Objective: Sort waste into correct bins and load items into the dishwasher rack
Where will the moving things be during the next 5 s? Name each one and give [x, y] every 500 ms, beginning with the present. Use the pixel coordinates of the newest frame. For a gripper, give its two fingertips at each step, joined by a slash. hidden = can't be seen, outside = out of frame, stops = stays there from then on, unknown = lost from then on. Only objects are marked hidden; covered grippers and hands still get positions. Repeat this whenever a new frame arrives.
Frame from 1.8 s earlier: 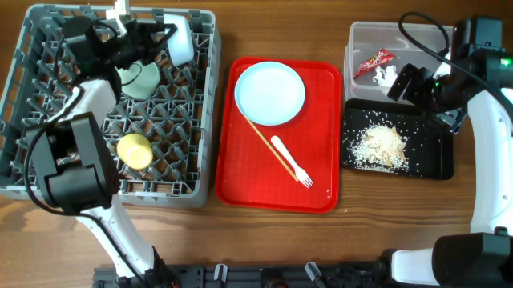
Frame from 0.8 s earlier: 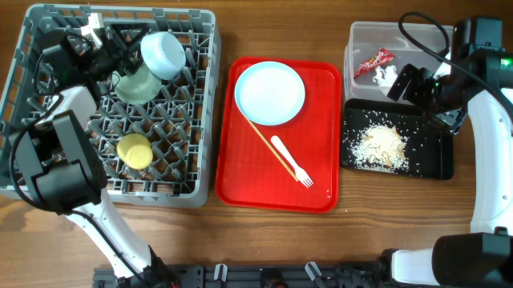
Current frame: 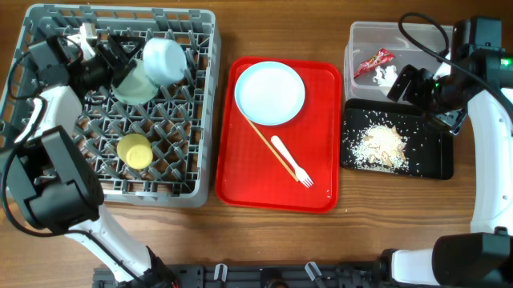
wooden chopstick: [271, 149] [271, 149] [271, 149] [271, 149] [266, 154] [255, 156] [228, 140] [201, 123] [190, 120] [200, 130] [200, 130]
robot's left gripper: [135, 60]/[144, 42] [135, 66]/[161, 47] [228, 120]/[261, 114] [242, 147]/[269, 138] [245, 148]/[259, 143] [250, 146]/[252, 146] [248, 142]/[248, 142] [197, 91]/[197, 91] [196, 96]/[196, 96] [185, 91]/[208, 92] [263, 134]/[285, 131]

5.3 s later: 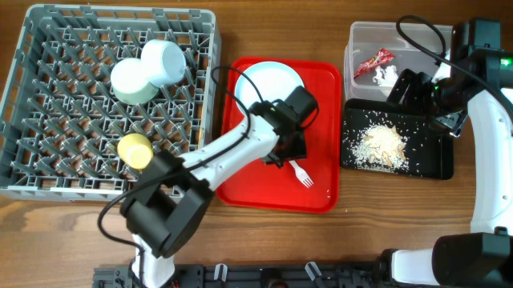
white plastic fork: [292, 162] [291, 162] [289, 164] [271, 151] [231, 131] [199, 115] [200, 116] [200, 116] [200, 116] [200, 116] hidden
light blue plate: [269, 93] [269, 93] [269, 93] [269, 93] [269, 93] [269, 93] [269, 93] [269, 93] [266, 95] [261, 100] [242, 54]
robot's left gripper: [279, 156]/[299, 153] [283, 162]/[291, 161] [289, 160]/[289, 160] [275, 142]/[275, 142] [193, 94]/[193, 94] [185, 98]/[203, 99] [249, 81]/[270, 92] [275, 107]/[292, 122] [283, 124]/[285, 125] [286, 121]/[286, 121] [272, 70]/[272, 70]

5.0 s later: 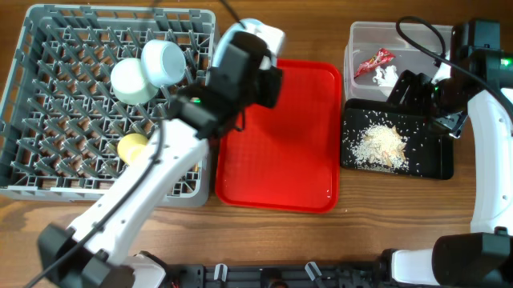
light blue plate: [242, 54] [212, 65] [201, 80] [196, 94] stops
robot's left gripper: [272, 70]/[272, 70] [224, 51]/[224, 51] [201, 60]/[201, 60] [174, 70]/[198, 51] [142, 106]/[181, 90] [137, 132]/[178, 118] [133, 155]/[176, 150] [132, 159]/[176, 155] stops
robot's right gripper: [389, 102]/[429, 124] [389, 102]/[429, 124] [389, 102]/[429, 124] [388, 103]/[428, 123] [339, 72]/[378, 78] [345, 113]/[385, 121] [371, 140]/[416, 144] [368, 141]/[413, 146] [374, 133]/[422, 132] [370, 142]/[415, 136] [356, 150]/[399, 144]

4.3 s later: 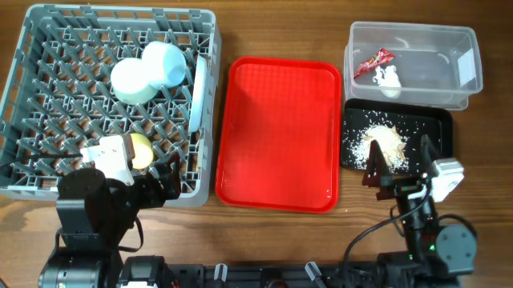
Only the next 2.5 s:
robot's left gripper: [133, 160]/[176, 155] [133, 160]/[176, 155] [133, 160]/[176, 155] [133, 160]/[176, 155] [132, 166]/[175, 161] [126, 146]/[168, 145]
robot's right gripper: [374, 141]/[421, 135] [358, 147]/[402, 142] stops

